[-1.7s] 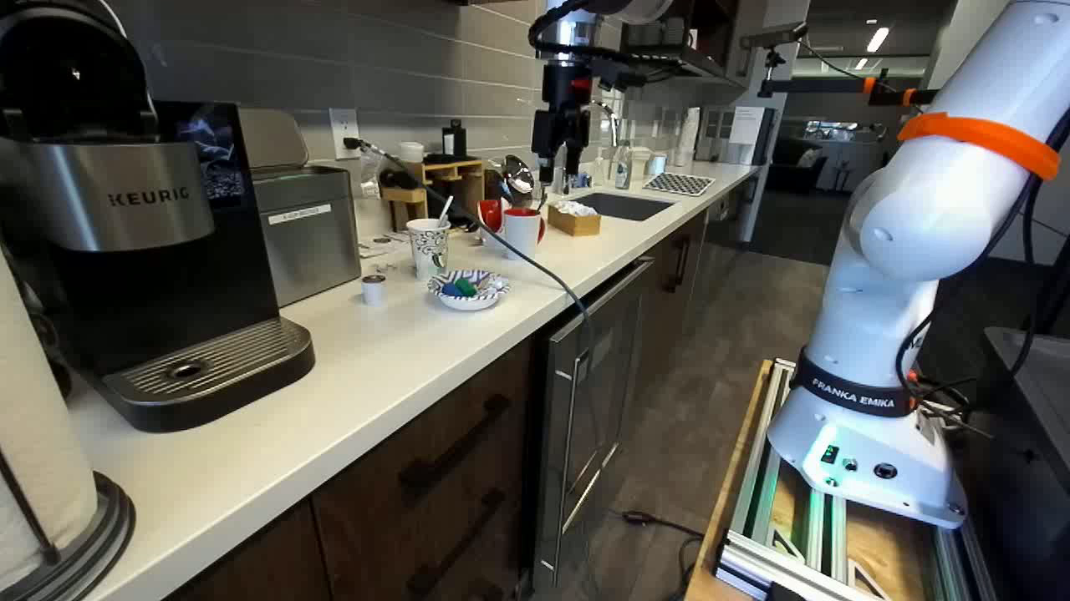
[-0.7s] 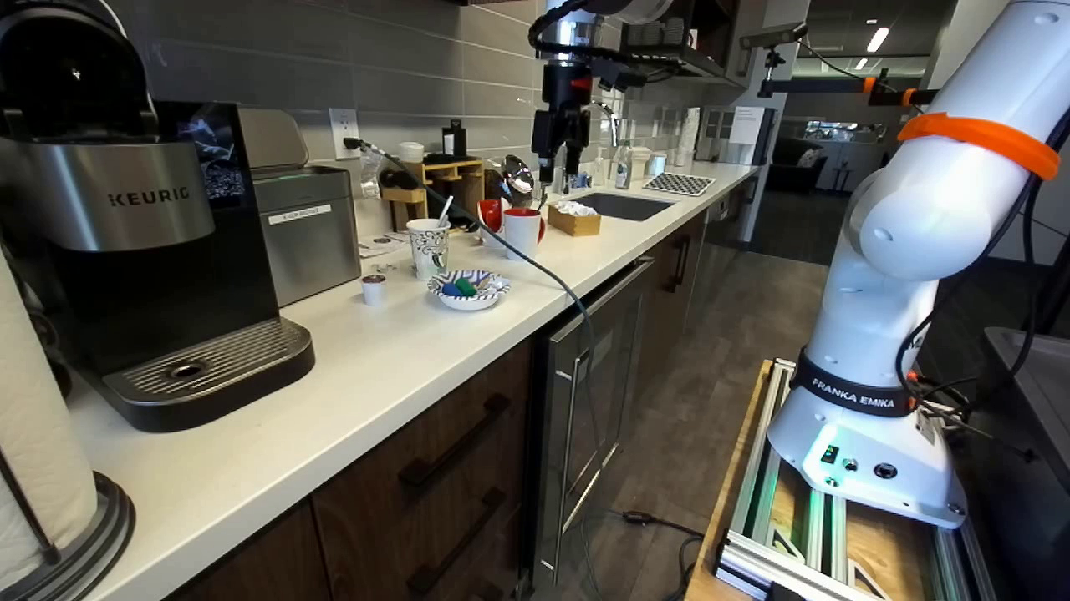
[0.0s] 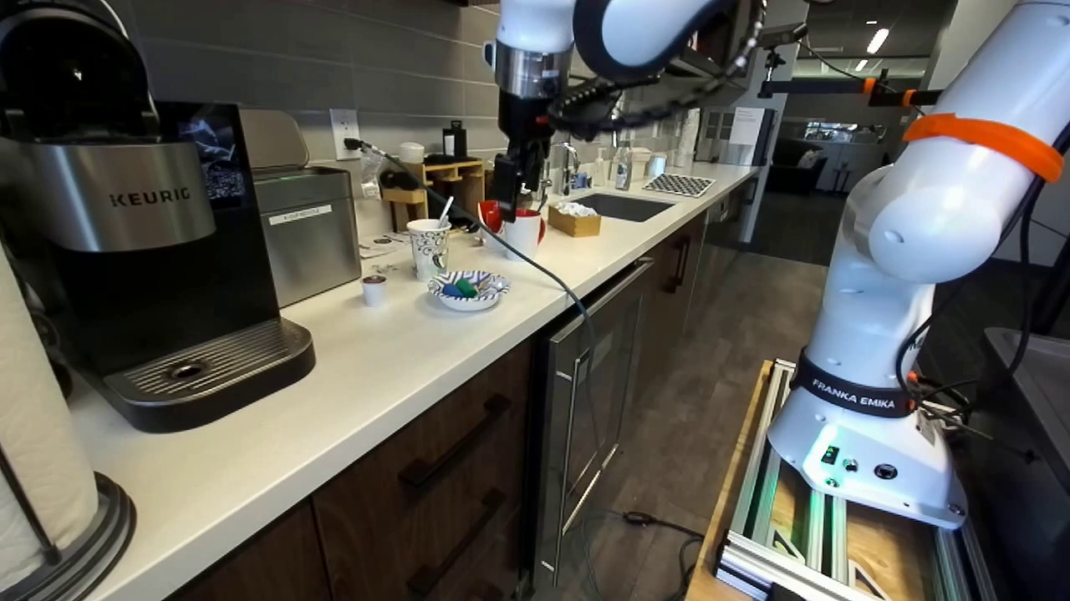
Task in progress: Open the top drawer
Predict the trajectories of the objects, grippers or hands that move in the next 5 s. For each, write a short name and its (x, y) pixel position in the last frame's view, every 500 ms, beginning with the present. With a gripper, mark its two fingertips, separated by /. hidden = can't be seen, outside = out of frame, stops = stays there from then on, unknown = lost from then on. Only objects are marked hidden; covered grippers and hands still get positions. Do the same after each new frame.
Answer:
gripper: (530, 188)/(510, 217) (517, 198)/(511, 248) (502, 213)/(512, 265) (486, 218)/(504, 267) (497, 246)/(527, 285) (499, 246)/(531, 283) (498, 263)/(536, 297) (510, 299)/(557, 326) (504, 308)/(552, 336) (497, 363)/(556, 381) (520, 448)/(585, 452)

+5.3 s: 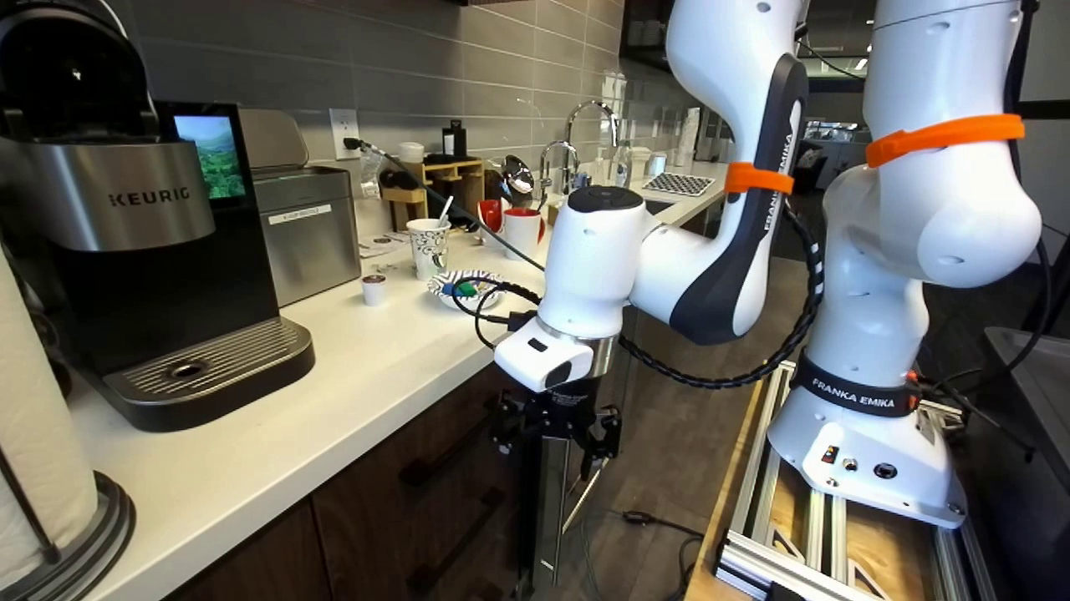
gripper: (513, 468)/(580, 475) (495, 434)/(558, 459) (516, 455)/(581, 481) (520, 454)/(582, 489) (498, 447)/(550, 487) (482, 450)/(529, 491) (482, 451)/(529, 492) (476, 437)/(523, 477) (475, 407)/(518, 443) (484, 440)/(528, 480) (487, 435)/(519, 486)

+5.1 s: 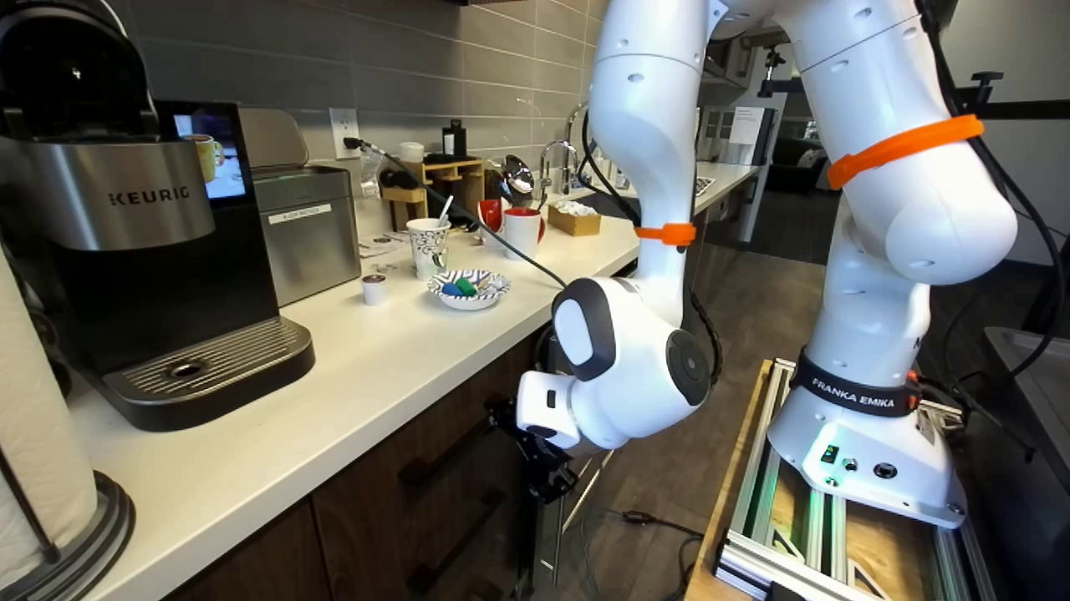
dark wooden drawer with black handle: (438, 457) (438, 457) (438, 457) (438, 457) (438, 457) (459, 471) (468, 478) stops
gripper: (487, 435)/(519, 487) (476, 429)/(505, 483) (451, 416)/(480, 466) (450, 444)/(483, 490) (458, 454)/(496, 498) (522, 484)/(572, 524) (573, 474)/(623, 523) (541, 459)/(588, 518) (522, 433)/(566, 499) (507, 416)/(549, 482) (478, 431)/(533, 508)

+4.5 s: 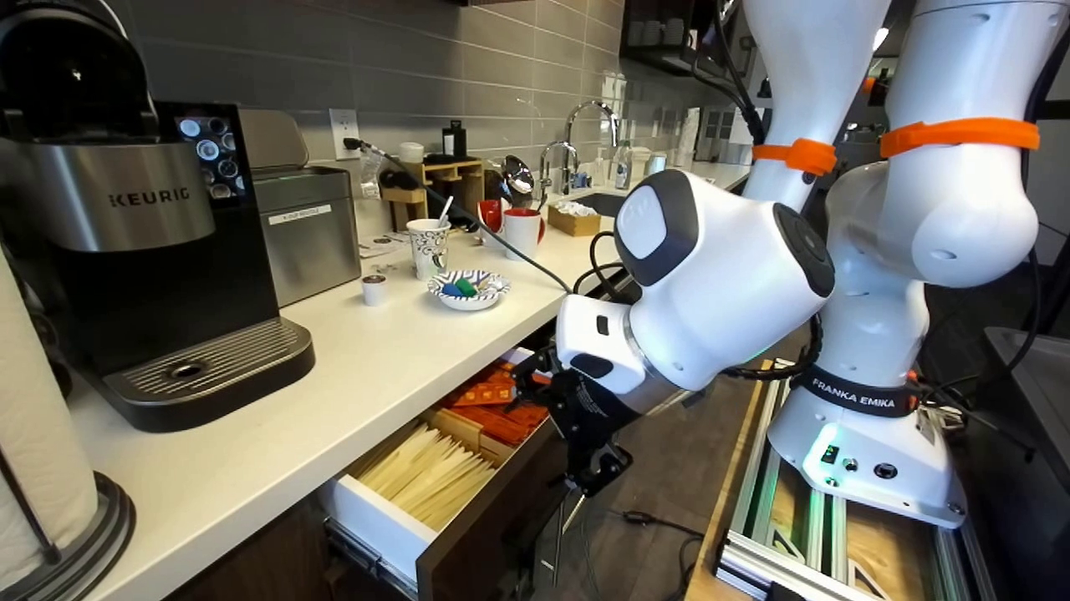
gripper: (509, 414)/(551, 480) (481, 433)/(536, 509) (475, 430)/(523, 507) (491, 408)/(518, 472) (513, 387)/(510, 431) (523, 381)/(492, 419) (522, 381)/(485, 416) (545, 412)/(502, 445) (552, 415)/(504, 446) (538, 369)/(491, 398) (537, 363)/(491, 393)

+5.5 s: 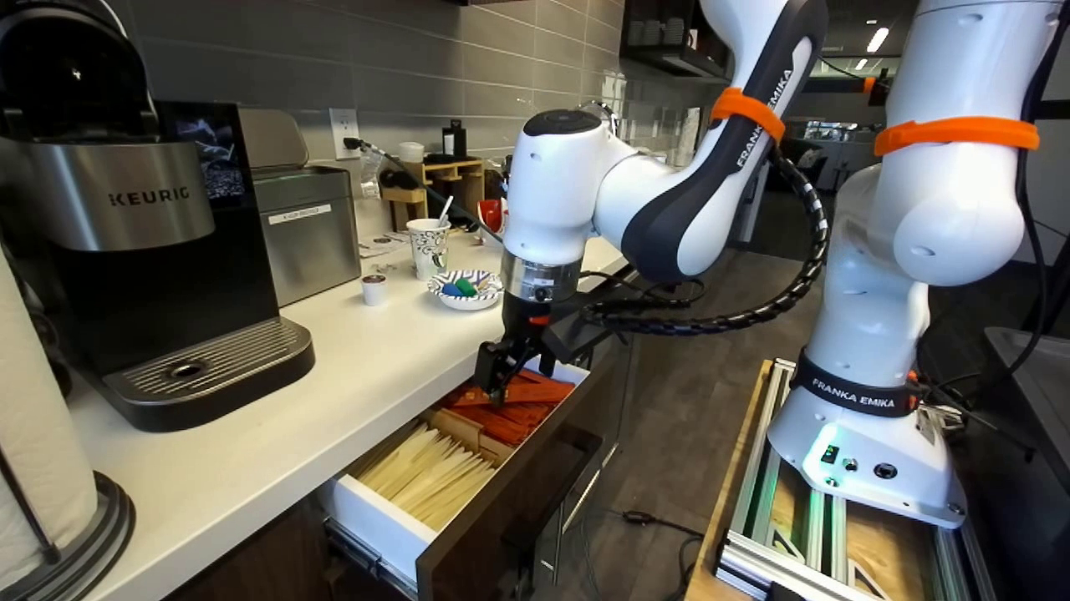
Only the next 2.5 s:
dark wooden drawer with black handle: (471, 481) (471, 481) (479, 482) (492, 485) (505, 488) (513, 489)
gripper: (542, 374)/(498, 404) (546, 398)/(506, 431) (560, 416)/(521, 451) (606, 436)/(568, 472) (644, 452)/(606, 494) (599, 427)/(552, 459)

